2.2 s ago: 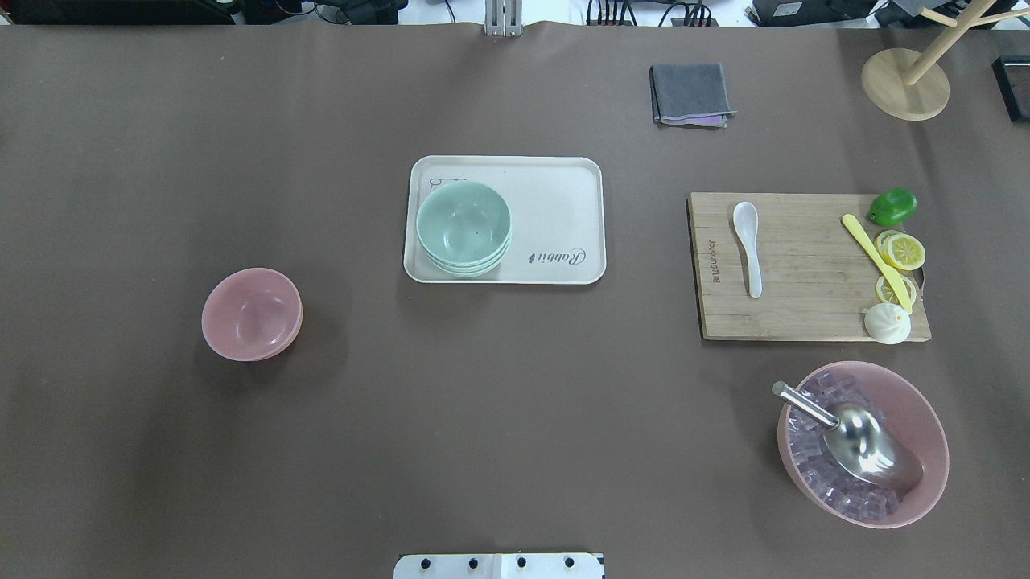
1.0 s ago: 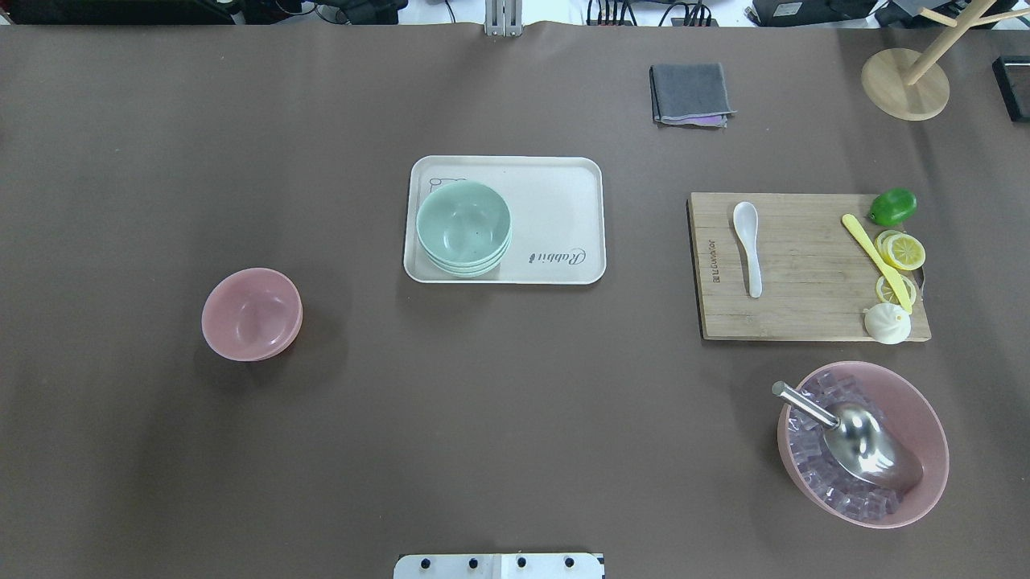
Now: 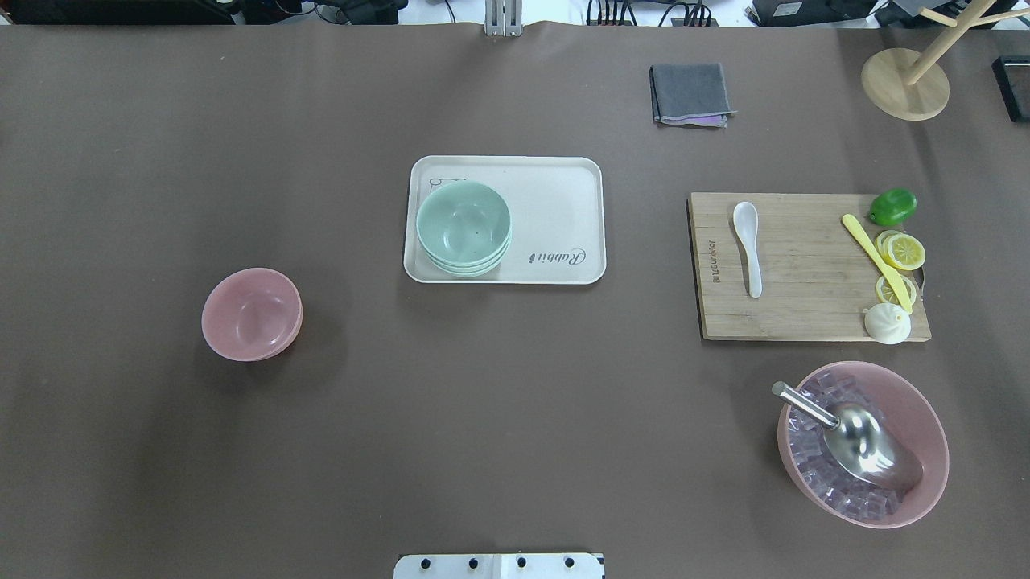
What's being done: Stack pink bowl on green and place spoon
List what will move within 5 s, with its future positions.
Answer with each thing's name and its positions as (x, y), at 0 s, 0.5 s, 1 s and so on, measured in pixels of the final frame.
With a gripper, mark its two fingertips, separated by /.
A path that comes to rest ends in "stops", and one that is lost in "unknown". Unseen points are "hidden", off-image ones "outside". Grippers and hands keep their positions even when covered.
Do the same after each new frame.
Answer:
robot's left gripper: outside outside outside outside outside outside outside outside outside outside (76, 229)/(136, 222)

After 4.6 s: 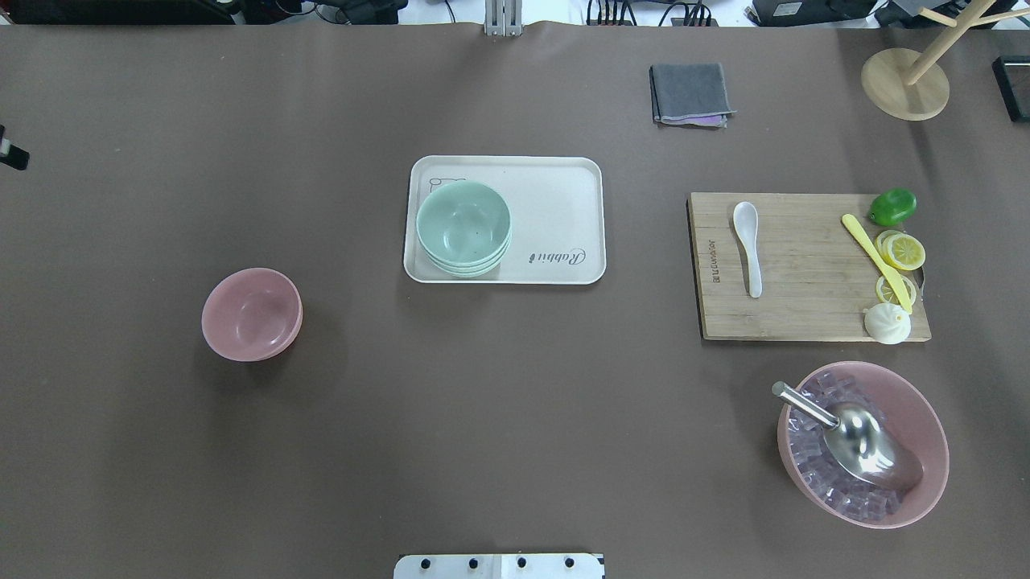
small pink bowl: (251, 314) (251, 314) (251, 314) (254, 313) (256, 310) (257, 253) (280, 175) (309, 134) (312, 134) (312, 135) (342, 152)
robot's left gripper: outside/(22, 165) (115, 260)/(173, 252) (172, 302)/(225, 295) (198, 304)/(229, 300) (215, 314)/(217, 314) (201, 269)/(203, 269) (235, 174)/(237, 172) (257, 149)/(260, 147) stops
robot's right gripper: outside outside outside outside outside (1010, 169)/outside (819, 191)/(883, 194) (745, 239)/(804, 235) (739, 255)/(790, 251) (737, 262)/(776, 259) (742, 262)/(751, 261)

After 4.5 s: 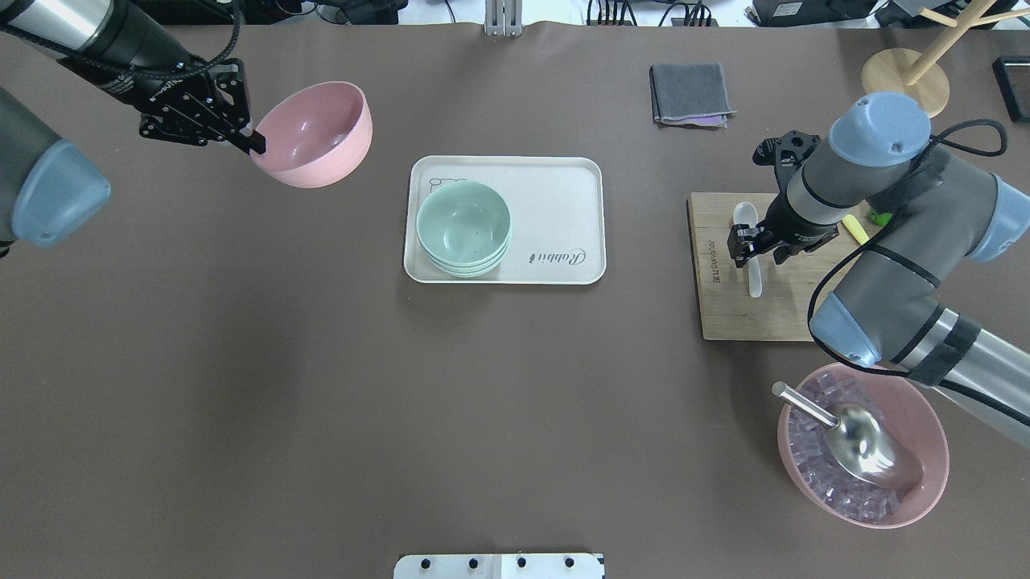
small pink bowl: (312, 135) (343, 152) (373, 169) (404, 185) (435, 198) (463, 209) (463, 213) stops
white ceramic spoon: (748, 246) (743, 228) (738, 211) (732, 196) (727, 188) (722, 180) (714, 174) (705, 168) (665, 169) (563, 183) (476, 199)
robot's left gripper: (259, 149)/(262, 148) (260, 149)/(262, 148) (284, 163)/(287, 162) (363, 192)/(366, 191) (408, 204)/(410, 204) (416, 216)/(418, 216) (416, 221)/(418, 220) (411, 219)/(426, 215) (346, 168)/(399, 147) (210, 138)/(261, 120) (187, 146)/(238, 130)
robot's right gripper: (737, 263)/(776, 259) (742, 262)/(751, 261) (733, 238)/(743, 237) (725, 212)/(735, 212) (717, 201)/(727, 201) (715, 200)/(725, 200) (712, 197)/(722, 198) (709, 196)/(719, 196) (658, 168)/(669, 170) (530, 170)/(541, 173) (463, 198)/(475, 202)

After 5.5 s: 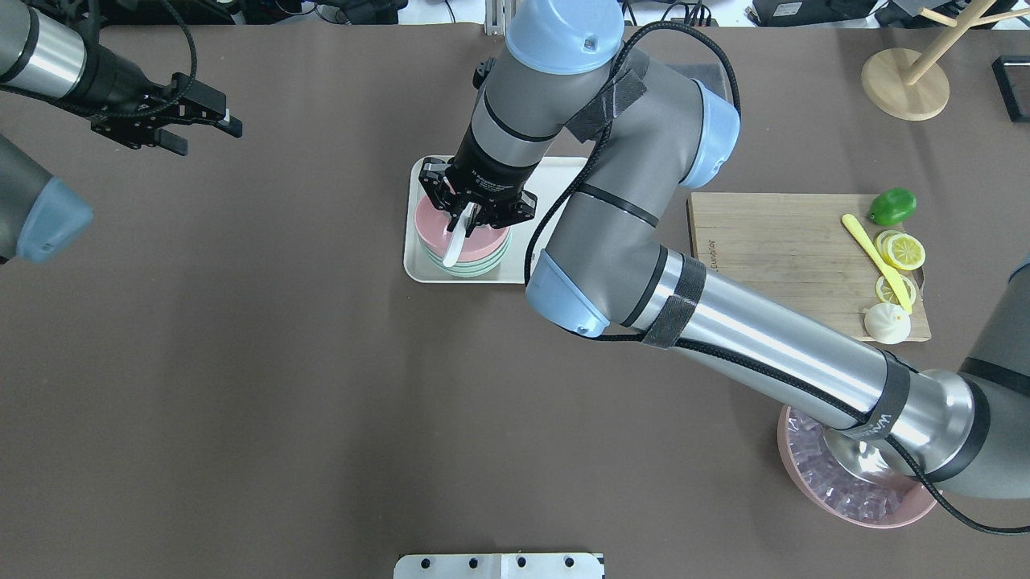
robot's left gripper: (186, 147)/(237, 131) (188, 147)/(239, 130) (188, 147)/(239, 130) (172, 140)/(222, 126) (69, 130)/(124, 122) outside outside outside outside outside outside
robot's right gripper: (453, 226)/(465, 230) (459, 226)/(472, 230) (443, 213)/(499, 230) (521, 191)/(585, 208) (729, 183)/(791, 183) (946, 188)/(1009, 181) outside outside outside stops

